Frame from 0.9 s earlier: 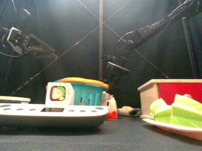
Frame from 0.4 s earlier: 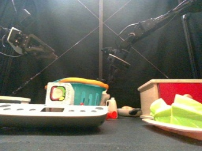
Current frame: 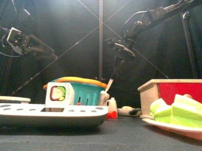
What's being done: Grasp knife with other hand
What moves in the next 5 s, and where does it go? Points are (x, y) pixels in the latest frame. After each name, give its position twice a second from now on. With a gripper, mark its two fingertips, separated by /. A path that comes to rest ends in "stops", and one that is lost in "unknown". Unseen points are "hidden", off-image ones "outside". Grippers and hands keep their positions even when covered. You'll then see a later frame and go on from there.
white knife with black handle: (111, 82) (118, 65) (114, 49) (105, 44) (95, 45) (92, 45) (90, 45) (90, 46) (89, 46) (88, 48) (86, 50)
left gripper: (55, 51)/(57, 57) (55, 50)/(57, 57) (52, 51)/(55, 59) (49, 48)/(54, 56) (49, 42)/(55, 51) (59, 39)/(63, 49) (68, 41)/(71, 52) (70, 46)/(72, 54) (69, 50)/(71, 55) (69, 49)/(71, 54) (68, 50)/(69, 54)
right gripper: (113, 75)/(115, 76) (122, 58)/(124, 60) (122, 44)/(123, 46) (116, 41)/(117, 43) (107, 43)/(108, 45) (103, 42)/(104, 45) (102, 43)/(103, 45) (102, 43)/(102, 46) (101, 44)/(102, 46) (100, 45)/(101, 48) (99, 49)/(100, 52)

